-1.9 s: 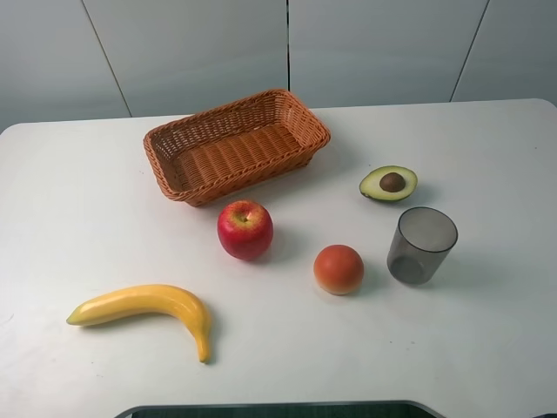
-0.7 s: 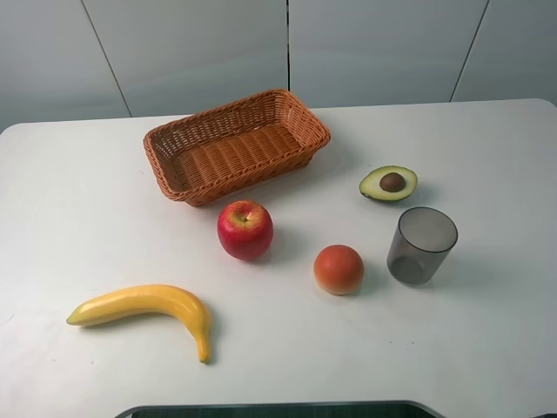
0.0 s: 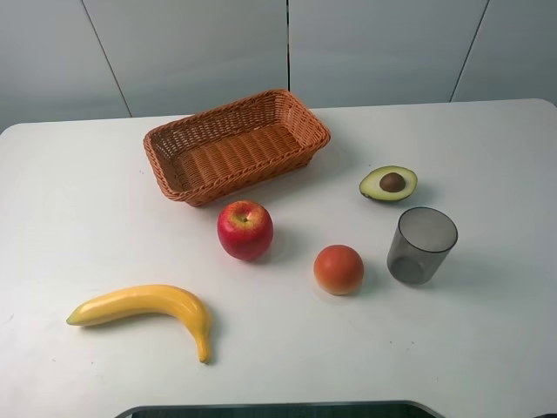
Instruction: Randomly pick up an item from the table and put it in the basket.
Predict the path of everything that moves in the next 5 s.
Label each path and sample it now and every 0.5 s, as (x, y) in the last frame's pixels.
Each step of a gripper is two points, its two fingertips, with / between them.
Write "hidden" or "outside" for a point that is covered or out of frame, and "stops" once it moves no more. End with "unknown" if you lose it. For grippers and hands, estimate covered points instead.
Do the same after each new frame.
black robot gripper: outside outside (427, 156)/(432, 164) (299, 200)/(305, 206) (254, 208)/(309, 193) (224, 211)/(292, 195) (207, 208)/(276, 198) (212, 223)/(280, 211) (218, 232)/(280, 220) (222, 232)/(279, 220) (223, 229)/(281, 216)

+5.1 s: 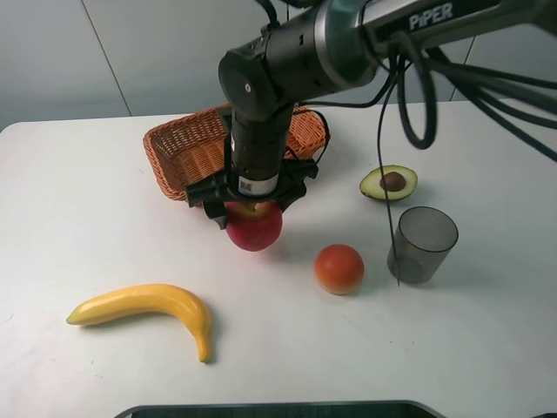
red apple: (253, 221) (247, 153) (241, 116) (244, 131) (244, 126) (264, 122) (258, 122) stops
black robot gripper: (223, 228)/(281, 215) (215, 159)/(277, 145) (213, 121)/(269, 109) (218, 139)/(273, 124) (215, 138)/(279, 119) (238, 130)/(305, 115) (326, 121)/(394, 118) (402, 118)/(477, 125) outside outside outside

